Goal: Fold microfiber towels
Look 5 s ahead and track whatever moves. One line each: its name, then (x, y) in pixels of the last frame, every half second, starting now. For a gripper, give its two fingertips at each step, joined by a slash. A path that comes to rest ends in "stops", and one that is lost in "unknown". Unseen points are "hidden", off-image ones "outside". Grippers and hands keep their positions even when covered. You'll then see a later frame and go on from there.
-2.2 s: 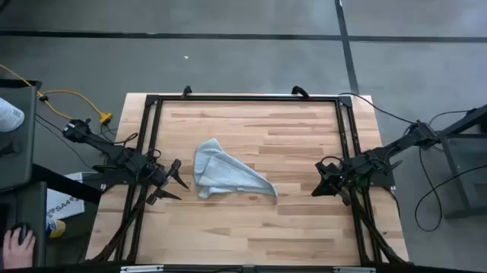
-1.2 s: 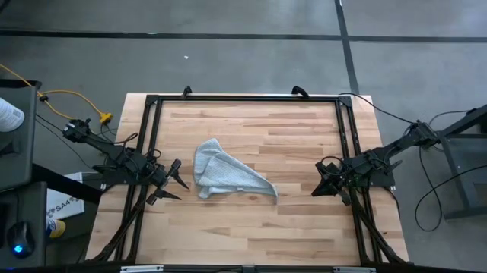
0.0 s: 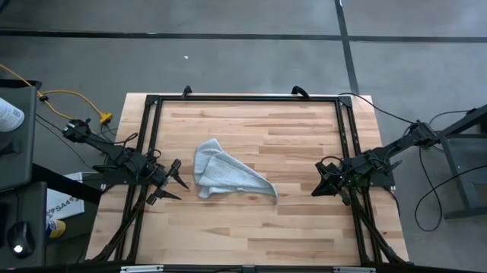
robot's left gripper: (188, 191)/(181, 201) (188, 191)/(181, 201) (188, 191)/(181, 201) (188, 191)/(181, 201) (188, 191)/(181, 201) (192, 174)/(188, 186) (196, 170)/(193, 181) (208, 173)/(206, 185) (209, 171)/(208, 184) (207, 163)/(208, 175) (213, 155)/(214, 165)
robot's right gripper: (312, 195)/(312, 195) (312, 195)/(312, 195) (311, 193)/(311, 193) (305, 175)/(305, 175) (306, 171)/(306, 171) (306, 161)/(306, 161) (306, 155)/(306, 155) (294, 159)/(294, 159) (275, 167)/(275, 167) (274, 175)/(274, 175) (278, 177)/(278, 177)

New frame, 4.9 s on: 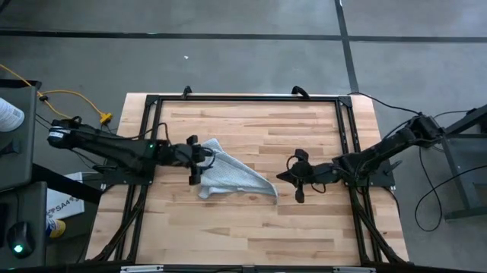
robot's right gripper: (277, 177)/(277, 177) (279, 183)/(279, 181) (275, 188)/(276, 181) stops

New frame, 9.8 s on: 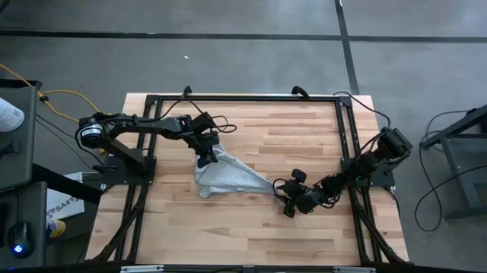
light blue microfiber towel: (228, 174) (228, 174) (228, 173) (232, 166) (240, 155) (246, 144) (251, 134) (254, 124) (257, 113) stops
robot's left gripper: (217, 162)/(217, 162) (217, 162)/(217, 162) (217, 160)/(217, 160) (215, 149)/(215, 149) (210, 130)/(210, 130) (210, 113)/(210, 113) (208, 105)/(208, 105) (209, 96)/(209, 96) (211, 87)/(211, 87) (211, 87)/(211, 87) (216, 88)/(216, 88)
robot's right gripper: (275, 195)/(277, 189) (277, 192)/(277, 191) (277, 187)/(277, 187) (284, 168)/(284, 168) (289, 144)/(289, 144) (294, 123)/(294, 123) (300, 108)/(300, 108) (302, 97)/(302, 97) (306, 84)/(306, 84) (302, 86)/(302, 86) (304, 82)/(304, 82)

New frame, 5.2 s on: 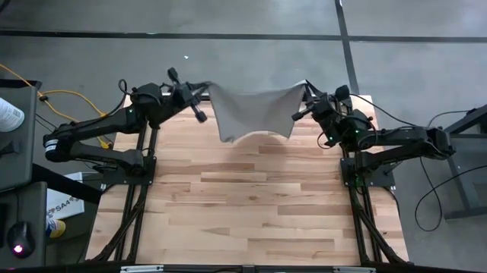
light blue microfiber towel: (255, 113) (256, 117) (255, 111) (256, 118) (258, 132) (256, 155) (256, 163) (256, 171) (256, 177) (256, 180) (256, 184)
robot's left gripper: (212, 82)/(212, 82) (221, 99)/(221, 99) (218, 89)/(218, 89) (220, 83)/(220, 83) (223, 130)/(223, 130) (216, 151)/(216, 151) (214, 167)/(214, 167) (218, 187)/(218, 187) (216, 204)/(216, 204) (217, 218)/(217, 218) (220, 225)/(220, 225)
robot's right gripper: (305, 81)/(305, 81) (305, 82)/(305, 82) (306, 82)/(306, 81) (305, 78)/(305, 78) (302, 114)/(302, 114) (303, 146)/(303, 146) (295, 177)/(295, 177) (294, 195)/(294, 195) (291, 212)/(291, 212) (292, 220)/(292, 220) (299, 224)/(299, 224)

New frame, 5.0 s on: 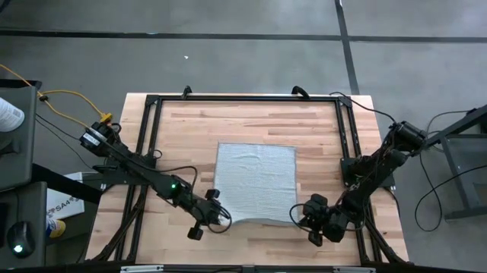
robot's left gripper: (220, 225)/(220, 225) (220, 225)/(219, 228) (220, 222)/(218, 227) (220, 207)/(219, 212) (222, 191)/(220, 195) (219, 182)/(218, 187) (220, 181)/(219, 186) (220, 182)/(219, 187) (221, 182)/(220, 186) (222, 168)/(221, 173) (221, 149)/(220, 153)
robot's right gripper: (299, 224)/(299, 224) (299, 228)/(300, 225) (298, 231)/(299, 226) (287, 207)/(289, 202) (287, 196)/(289, 190) (286, 187)/(287, 181) (291, 189)/(291, 183) (291, 191)/(291, 185) (289, 188)/(289, 182) (290, 173)/(292, 167) (292, 157)/(294, 151)

